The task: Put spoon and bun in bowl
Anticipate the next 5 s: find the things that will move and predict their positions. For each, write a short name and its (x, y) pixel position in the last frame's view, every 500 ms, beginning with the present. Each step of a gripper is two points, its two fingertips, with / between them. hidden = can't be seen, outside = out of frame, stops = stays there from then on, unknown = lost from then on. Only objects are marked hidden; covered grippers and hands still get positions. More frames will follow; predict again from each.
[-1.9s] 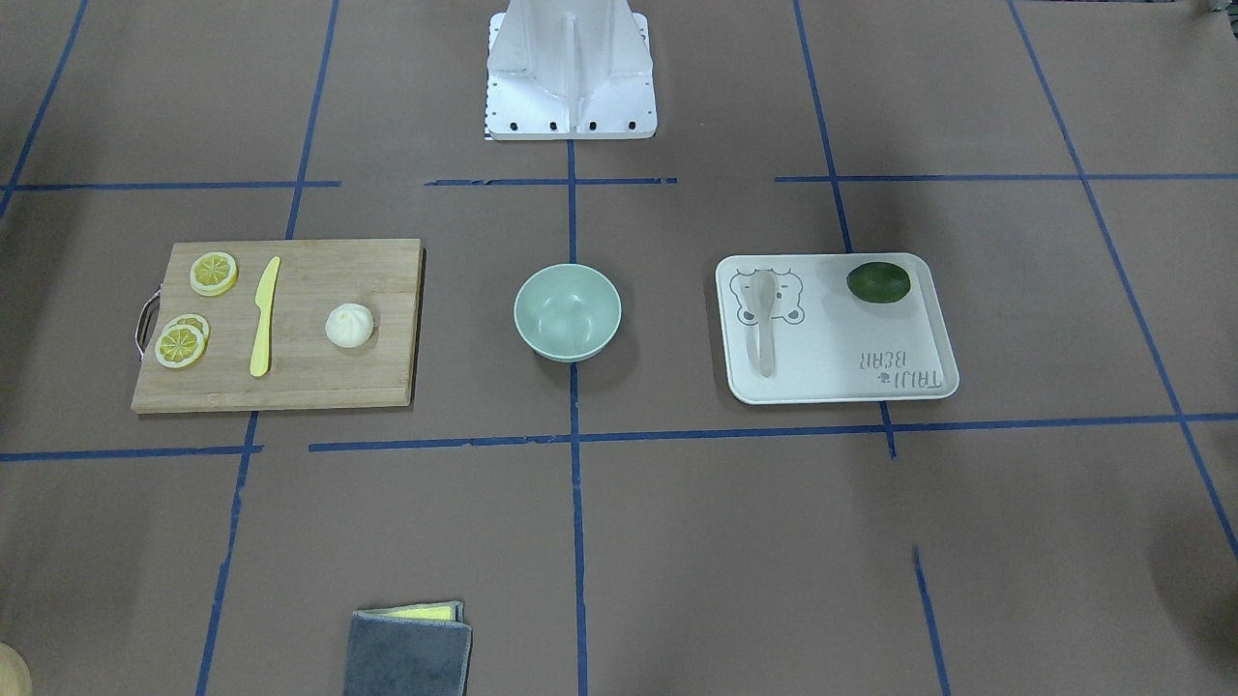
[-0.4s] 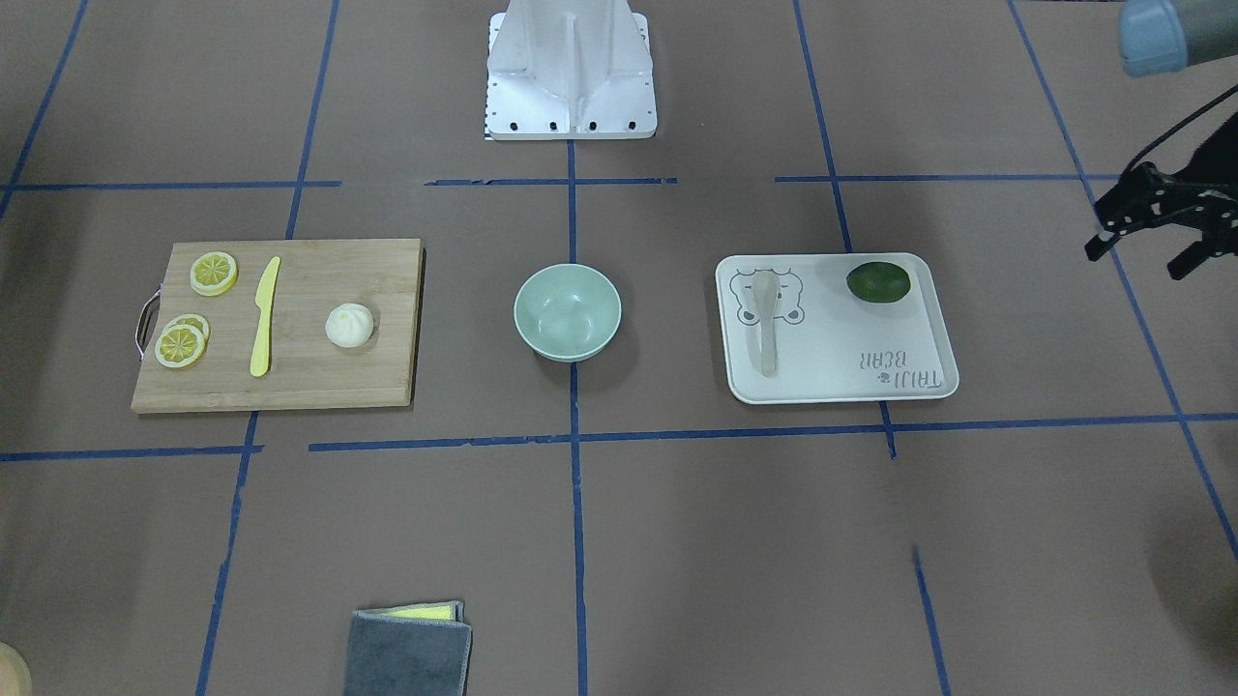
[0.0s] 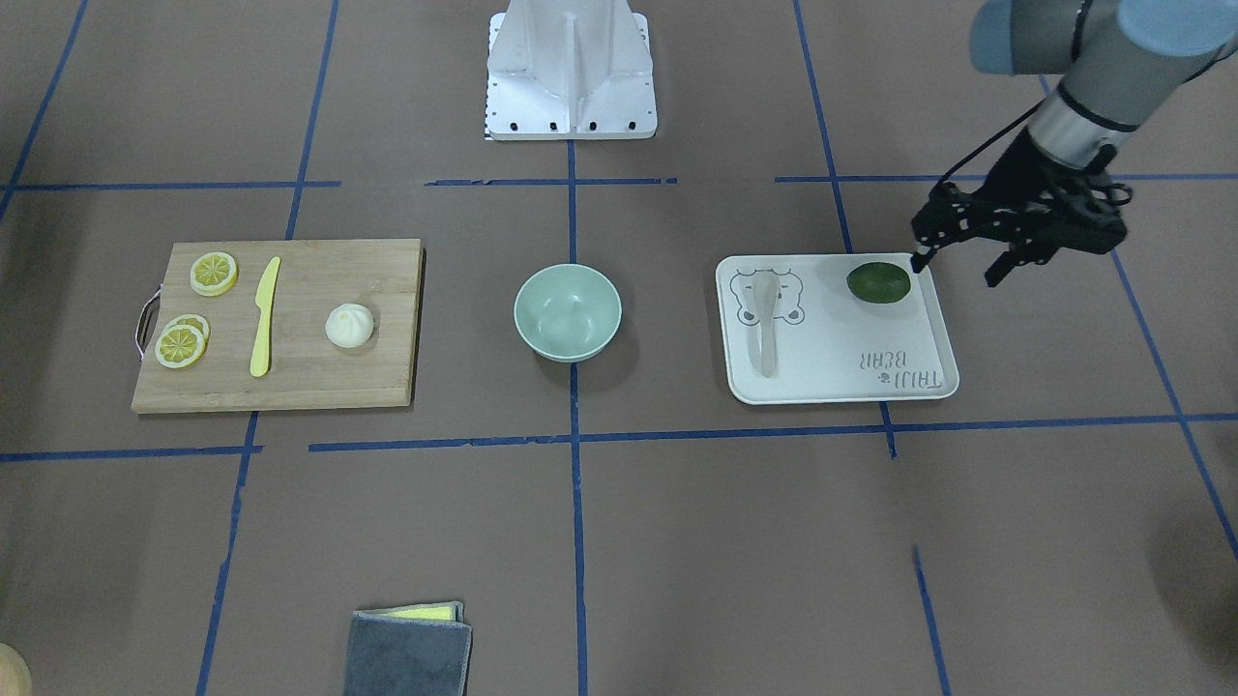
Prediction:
white spoon: (766, 321) (766, 321) (766, 321) (766, 321) (766, 321) (775, 322) (783, 322) (741, 322) (673, 325) (628, 321) (584, 317)
robot's left gripper: (981, 283)/(911, 270) (838, 310)/(774, 301) (807, 319)/(748, 314) (793, 321)/(741, 317) (781, 323)/(753, 320) (776, 323)/(760, 321) (791, 322)/(774, 321) (760, 318)/(742, 317) (681, 318)/(663, 317) (611, 327)/(593, 327) (588, 311)/(570, 310)
robot's right gripper: outside outside outside outside outside outside outside outside (119, 313)/(41, 317) (213, 301)/(138, 304) (249, 293)/(175, 296)

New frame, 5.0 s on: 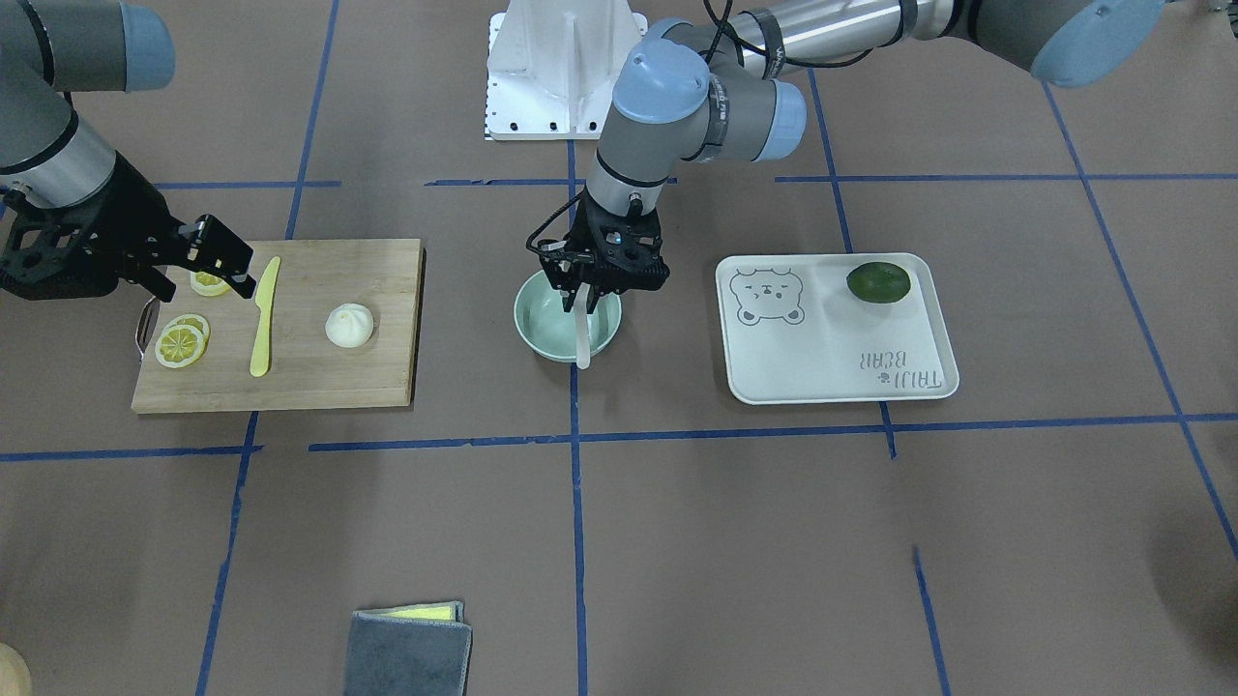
white spoon: (580, 317) (577, 325) (574, 333) stops
white bun: (348, 325) (348, 325) (348, 325) (348, 325) (348, 325) (360, 320) (391, 306) (422, 293) (468, 290) (528, 296) (572, 303)
robot's left gripper: (587, 311)/(569, 309) (620, 312)/(556, 307) (717, 336)/(640, 331) (861, 339)/(775, 332) (910, 339)/(820, 332) (914, 339)/(824, 332) (931, 340)/(841, 333) (1108, 352)/(1002, 342) outside/(1144, 327) outside/(1175, 324) outside/(1203, 322)
robot's right gripper: (251, 293)/(177, 296) (276, 293)/(203, 295) (345, 289)/(273, 291) (380, 303)/(311, 305) (373, 318)/(305, 318) (375, 322)/(321, 322) (359, 319)/(348, 320) (399, 293)/(388, 294) (491, 282)/(484, 283) (567, 291)/(559, 292) (593, 294)/(562, 296)

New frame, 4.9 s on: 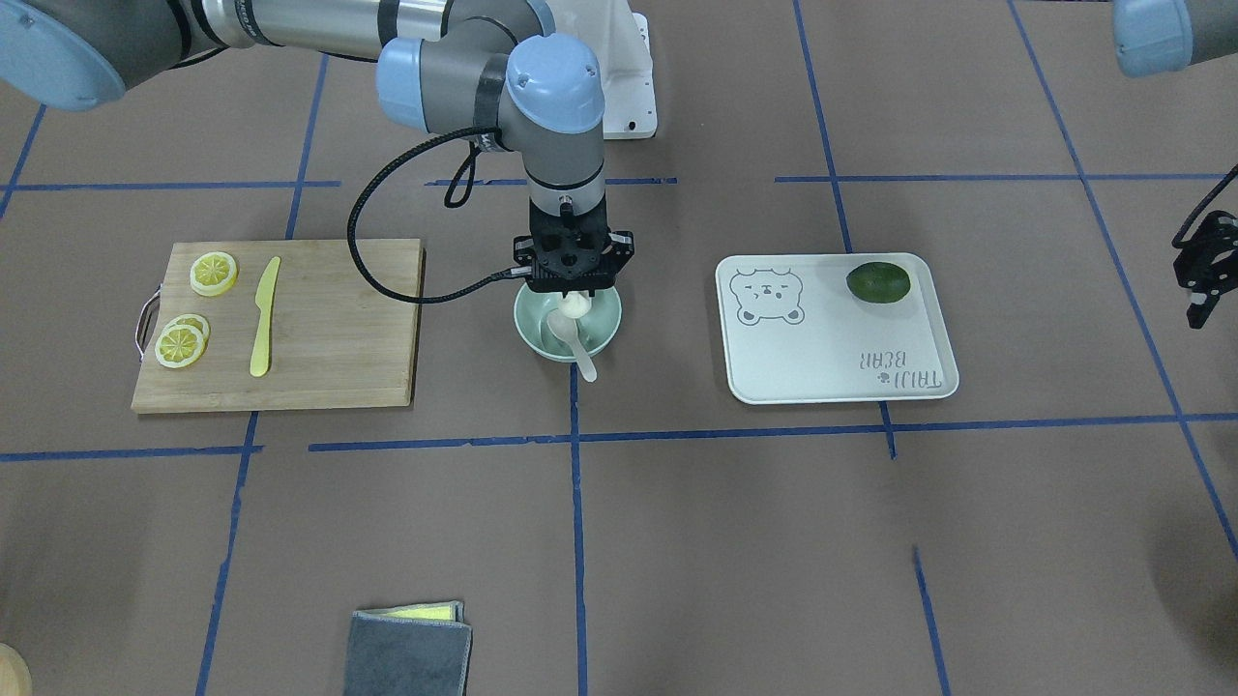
white bun: (575, 302) (561, 306) (548, 311) stops
robot's left gripper: outside/(1200, 322) outside/(1204, 320) outside/(1205, 322) outside outside outside outside outside stops
robot's right gripper: (585, 294)/(571, 295) (609, 292)/(543, 295) (590, 298)/(517, 300) (410, 287)/(325, 292) (121, 301)/(24, 315) outside outside outside outside outside outside

